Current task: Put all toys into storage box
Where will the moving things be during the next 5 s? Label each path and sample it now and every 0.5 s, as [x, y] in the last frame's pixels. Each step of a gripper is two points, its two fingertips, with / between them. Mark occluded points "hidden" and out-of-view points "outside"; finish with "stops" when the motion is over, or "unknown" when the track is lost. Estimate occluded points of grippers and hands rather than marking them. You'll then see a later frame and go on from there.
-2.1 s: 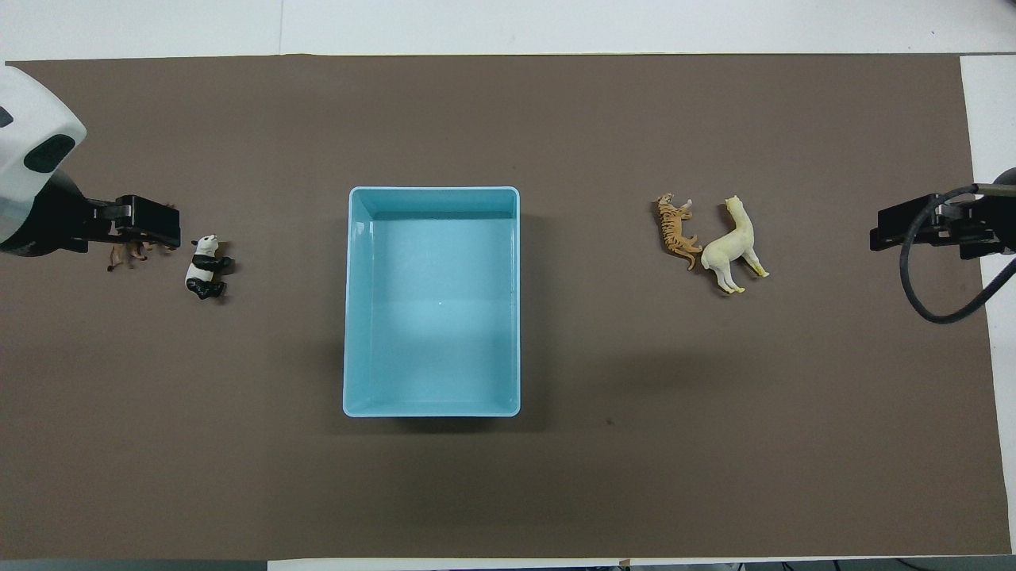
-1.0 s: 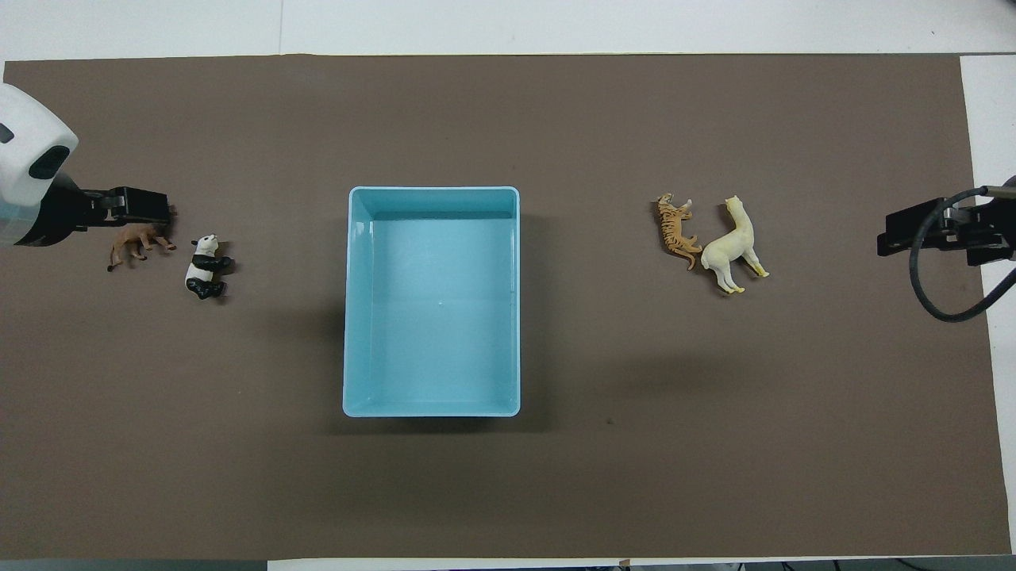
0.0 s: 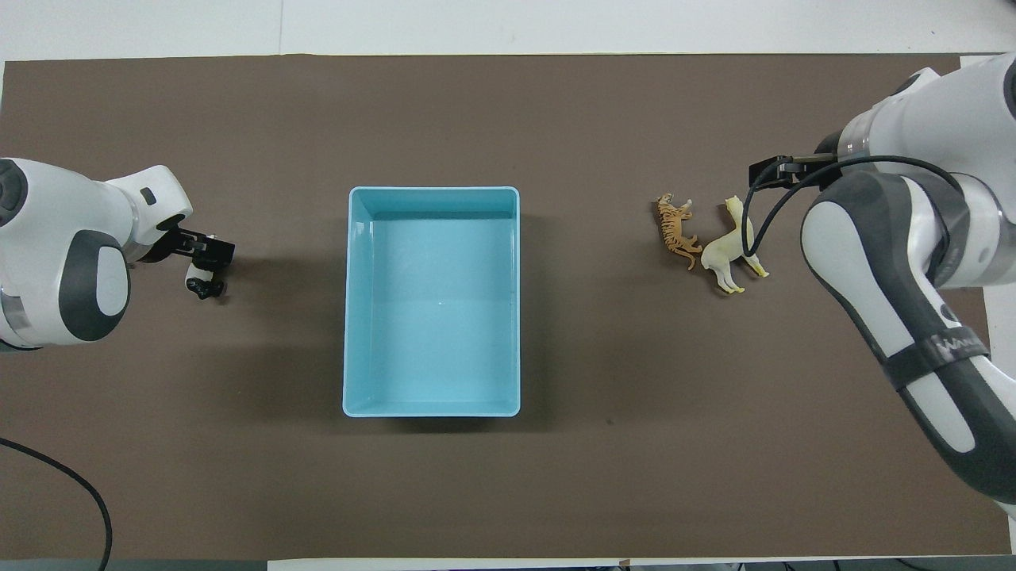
toy panda: [205, 266] [205, 266] [209, 253] [273, 234] [371, 239] [392, 258] [397, 262] [397, 262] [397, 262] [395, 264] [391, 270]
cream toy llama: [733, 247] [733, 247] [733, 247] [733, 247] [733, 247] [733, 246] [688, 214] [549, 216] [436, 239] stops
robot's left gripper: [223, 252]/[168, 239] [227, 263]/[173, 251] [220, 261]/[189, 256] [281, 216]/[245, 220] [403, 251]/[372, 258] [405, 250]/[341, 266] [245, 211]/[177, 218] [152, 199]/[84, 188] [163, 193]/[100, 181] [160, 195]/[99, 183] [166, 201]/[108, 190]
robot's right gripper: [801, 180]/[740, 182] [762, 186]/[707, 194] [765, 193]/[712, 204] [757, 197]/[706, 208] [746, 204]/[732, 206] [745, 206]/[731, 208] [739, 168]/[724, 167] [569, 181]/[552, 174] [484, 212]/[468, 204] [520, 211]/[475, 185] [653, 165]/[594, 147]

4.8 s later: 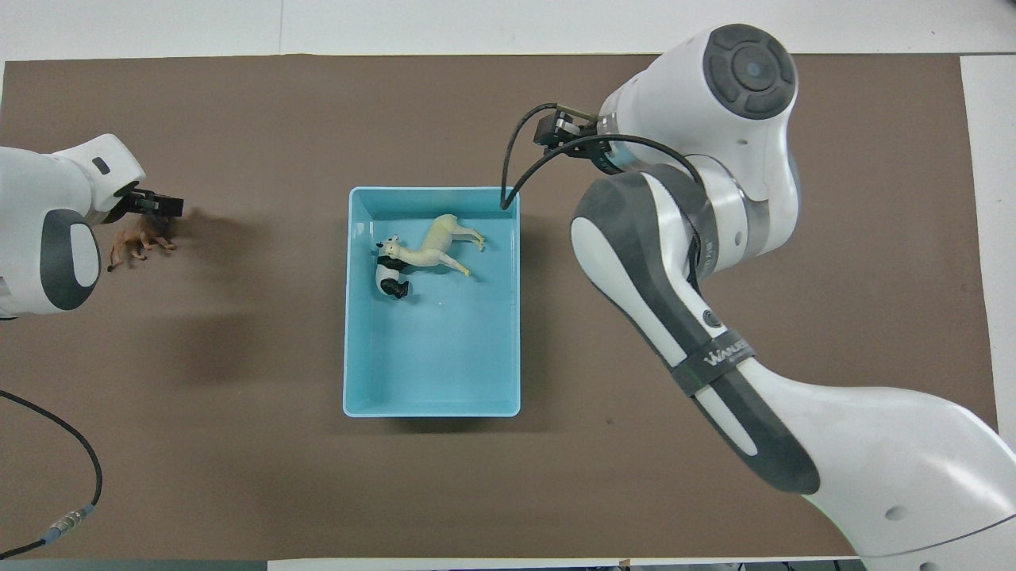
brown toy lion: [143, 236] [143, 236] [141, 231] [191, 208] [311, 229] [394, 284] [417, 317] [417, 317] [411, 321] stops
orange toy tiger: hidden [676, 230] [676, 230] [675, 229] [675, 228] [679, 212] [631, 198] [477, 223] [417, 264] [411, 278] [411, 278]
robot's left gripper: [164, 198]/[104, 187] [169, 204]/[117, 195] [161, 202]/[136, 197] [187, 169]/[159, 168] [343, 197]/[315, 207] [407, 239]/[364, 256] [260, 228]/[181, 247] [144, 264]/[53, 269] [151, 266]/[63, 272] [149, 264]/[63, 273] [143, 262]/[57, 272]
robot's right gripper: [608, 172]/[548, 148] [673, 188]/[616, 177] [701, 210]/[644, 216] [698, 213]/[643, 219] [693, 222]/[647, 227] [680, 224]/[662, 226] [662, 176]/[641, 173] [466, 215]/[446, 202] [466, 243]/[419, 208] [628, 187]/[563, 163] [888, 192]/[808, 187]

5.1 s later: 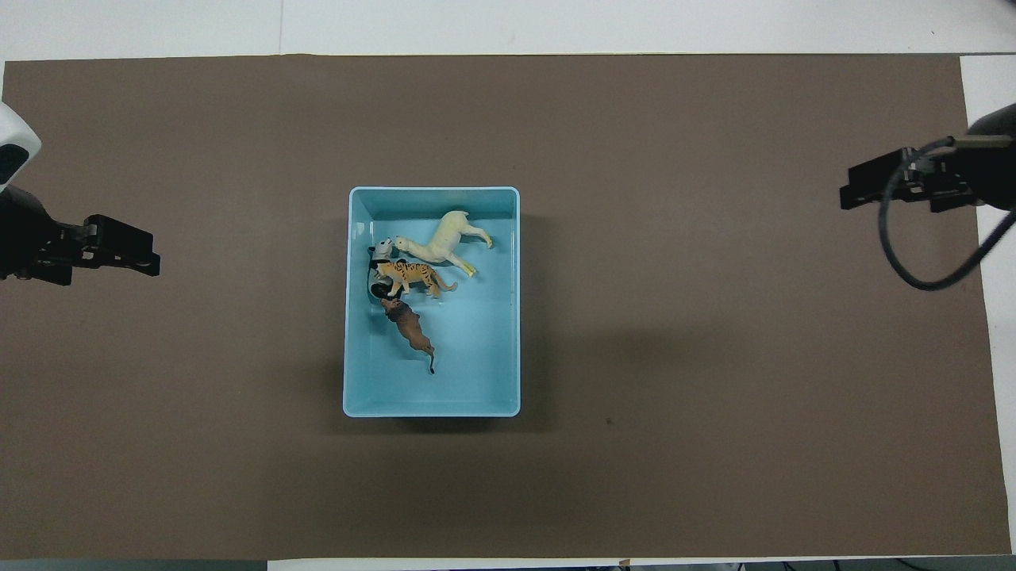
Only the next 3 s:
robot's right gripper: [928, 201]/[845, 198] outside/[935, 241] [995, 248]/[908, 251] [999, 247]/[912, 252] stops

